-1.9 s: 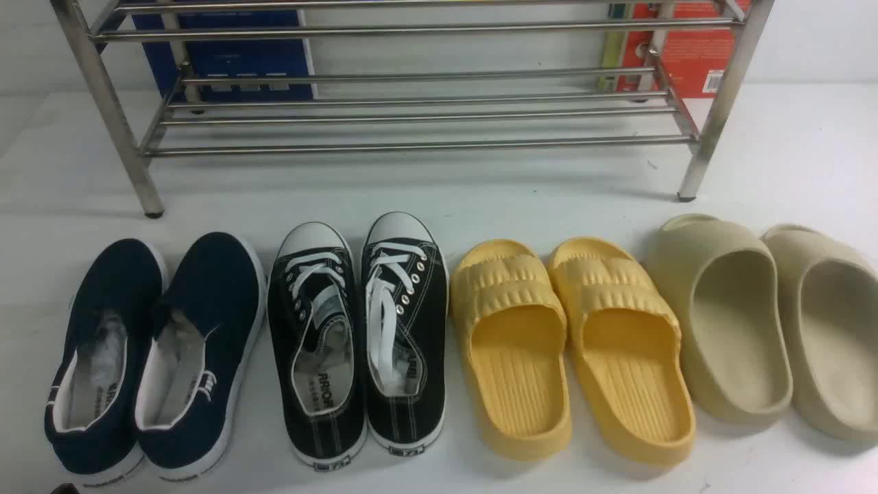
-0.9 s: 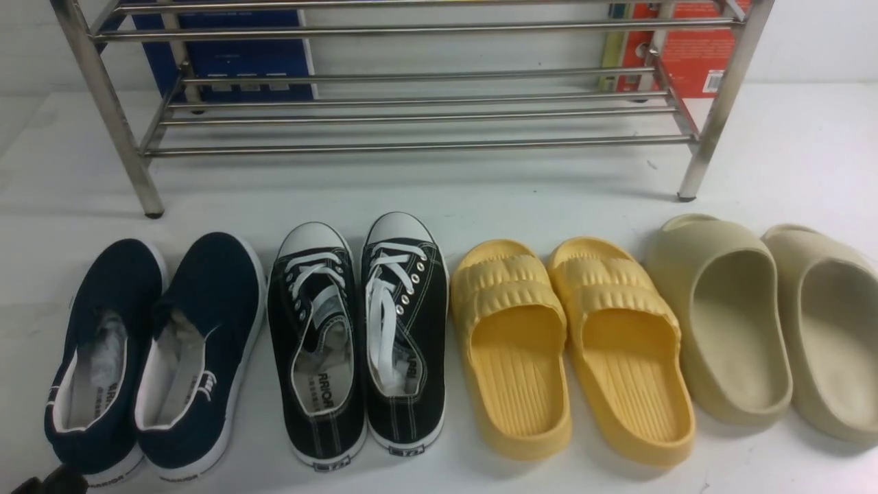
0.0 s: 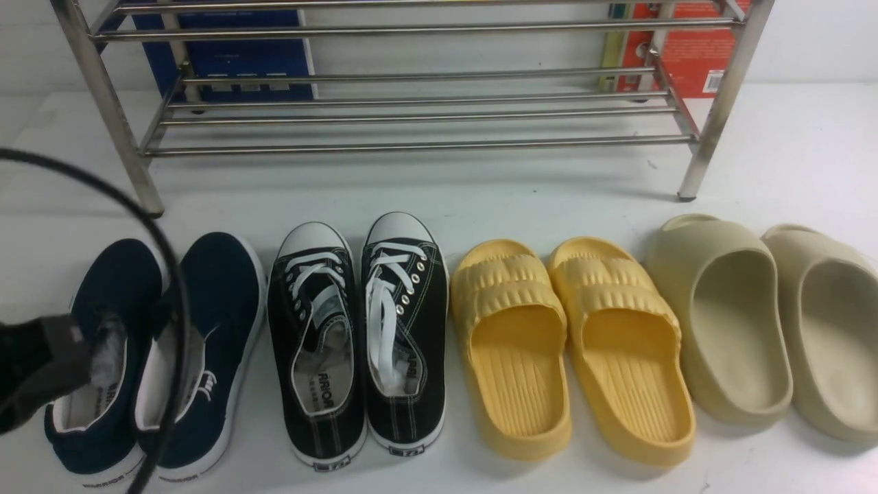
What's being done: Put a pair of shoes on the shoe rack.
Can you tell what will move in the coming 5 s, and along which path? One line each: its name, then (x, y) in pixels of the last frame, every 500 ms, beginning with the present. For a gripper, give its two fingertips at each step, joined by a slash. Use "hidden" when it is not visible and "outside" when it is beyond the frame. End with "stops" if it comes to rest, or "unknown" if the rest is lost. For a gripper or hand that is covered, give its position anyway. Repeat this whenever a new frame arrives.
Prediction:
navy slip-on shoe: (107, 360) (107, 360) (107, 360) (107, 360) (107, 360) (104, 365) (78, 352) (75, 244) (187, 184) (195, 155) (203, 126)
robot's left gripper: (75, 373)/(75, 373) (94, 371)/(94, 370) (77, 403)/(126, 395) (95, 403)/(130, 396) (97, 415)/(133, 410) (113, 429)/(141, 426) (100, 407)/(103, 407) (131, 315)/(134, 315) (225, 236)/(227, 236) (238, 198)/(240, 198) (222, 172)/(224, 172)

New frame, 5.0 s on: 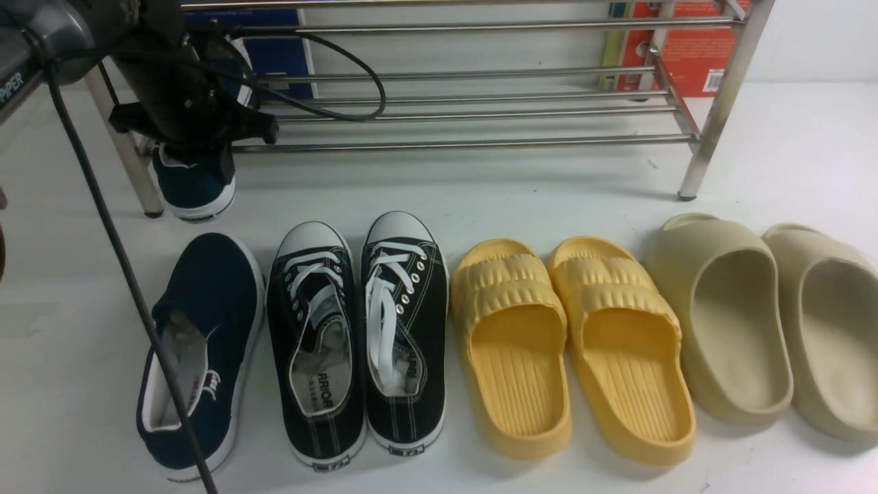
robot's left gripper: (222, 172)/(224, 172) (225, 147)/(227, 148) (224, 152)/(226, 152) (224, 152)/(226, 152) (224, 152)/(226, 153) (221, 161)/(224, 162) (219, 148)/(230, 150) (206, 103)/(234, 106) (173, 152)/(173, 152) (199, 211)/(199, 211) (204, 154)/(204, 154)

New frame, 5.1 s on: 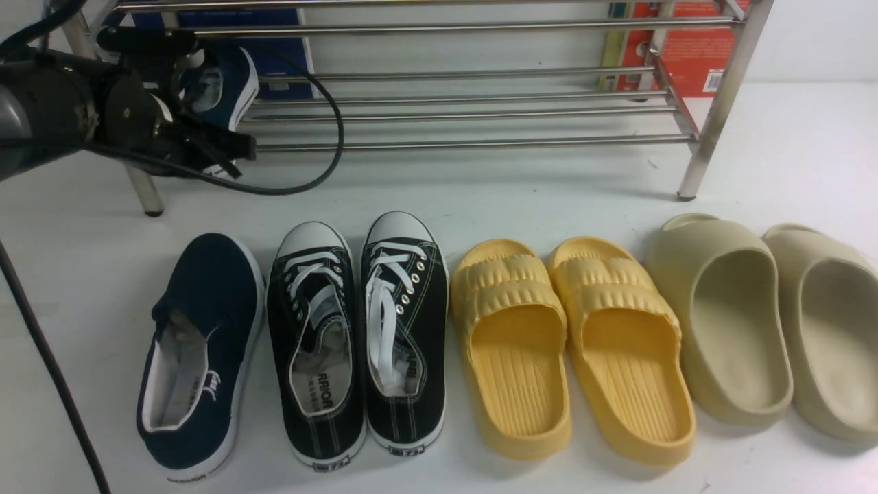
navy slip-on shoe: (200, 355) (200, 355) (200, 355) (200, 355) (200, 355) (200, 355) (200, 355) (175, 353) (132, 349) (152, 294) (251, 222)
robot's left gripper: (204, 158)/(204, 158) (203, 211)/(203, 211) (201, 179)/(201, 179) (194, 168)/(194, 168) (181, 349)/(182, 349) (170, 395)/(203, 391) (191, 419)/(232, 413) (217, 424)/(219, 423) (167, 400)/(169, 399) (185, 335)/(187, 335) (276, 262)/(278, 262)

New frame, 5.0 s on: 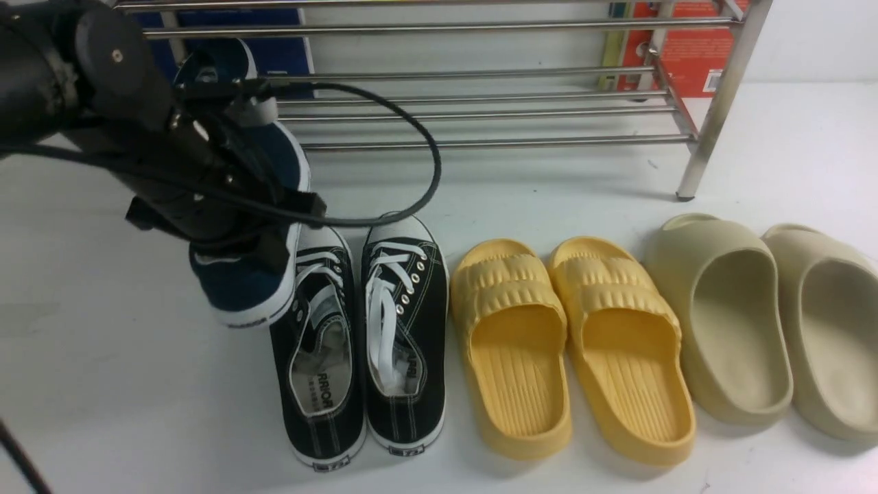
navy slip-on shoe: (251, 222) (281, 134) (279, 111) (280, 110) (281, 108) (281, 107) (298, 111) stops
robot's left gripper: (276, 262)/(278, 262) (302, 168)/(304, 168) (298, 143)/(300, 143) (306, 136)/(307, 137) (302, 138)/(303, 138) (299, 133)/(306, 134) (268, 61)/(302, 66) (254, 67)/(254, 67) (355, 183)/(355, 183) (298, 170)/(298, 170) (338, 165)/(338, 165)

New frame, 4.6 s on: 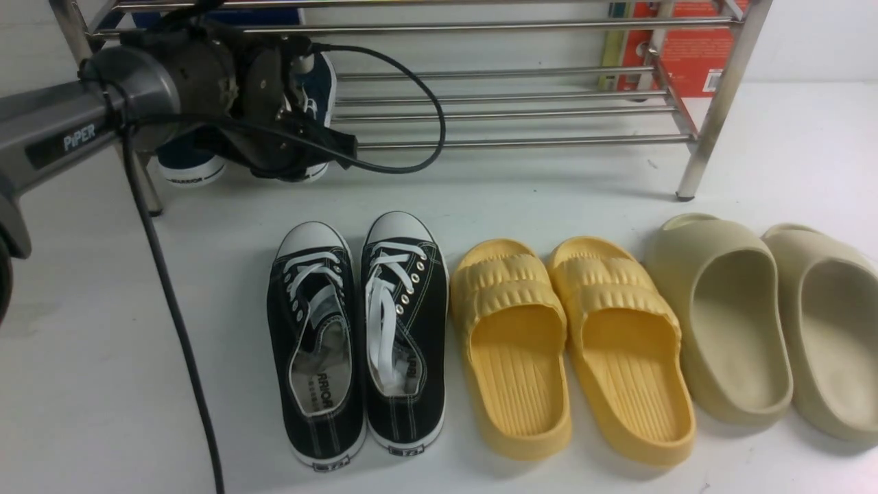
robot's left gripper: (297, 171)/(298, 171) (340, 173)/(340, 173) (313, 175)/(313, 175) (298, 145)/(299, 145) (278, 154)/(278, 154) (189, 288)/(189, 288) (143, 330)/(143, 330) (142, 341)/(142, 341) (142, 339)/(142, 339) (6, 394)/(7, 394) (45, 491)/(45, 490)

